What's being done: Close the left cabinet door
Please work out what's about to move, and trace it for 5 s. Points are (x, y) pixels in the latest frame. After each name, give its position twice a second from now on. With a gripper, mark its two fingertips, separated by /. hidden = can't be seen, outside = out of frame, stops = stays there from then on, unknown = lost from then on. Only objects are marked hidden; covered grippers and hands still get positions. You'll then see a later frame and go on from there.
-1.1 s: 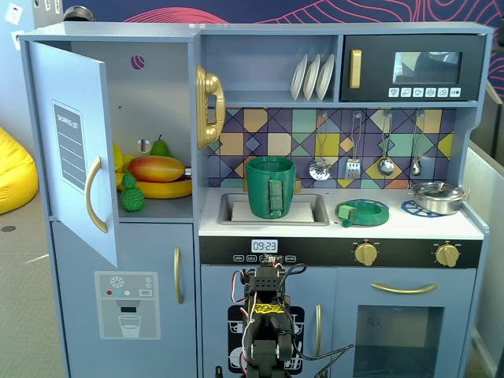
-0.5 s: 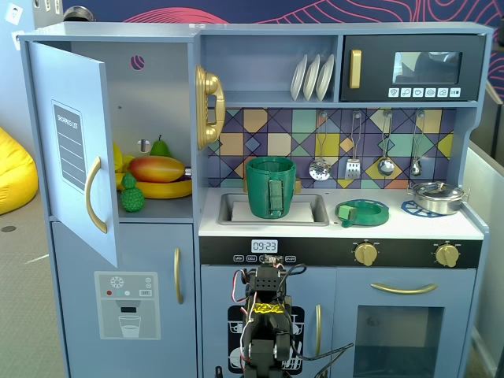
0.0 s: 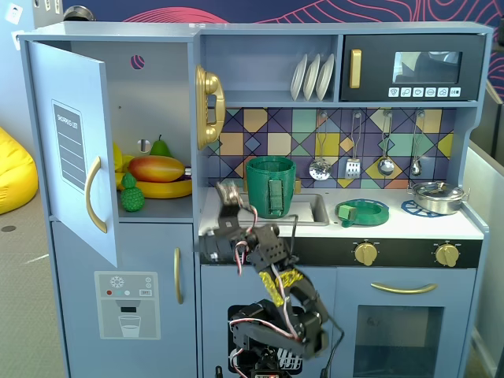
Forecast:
blue cabinet door with shopping list: (74, 146) (74, 146) (74, 146) (74, 146) (86, 141) (100, 136) (114, 130) stops
black robot gripper: (206, 239)/(198, 247) (160, 205)/(150, 213) (112, 209)/(106, 220) (63, 213)/(61, 228) (84, 199)/(80, 213) (121, 181)/(115, 192) (159, 163)/(150, 171) (173, 174)/(164, 182) (219, 212)/(212, 220) (249, 244)/(245, 252) (259, 265)/(257, 274)

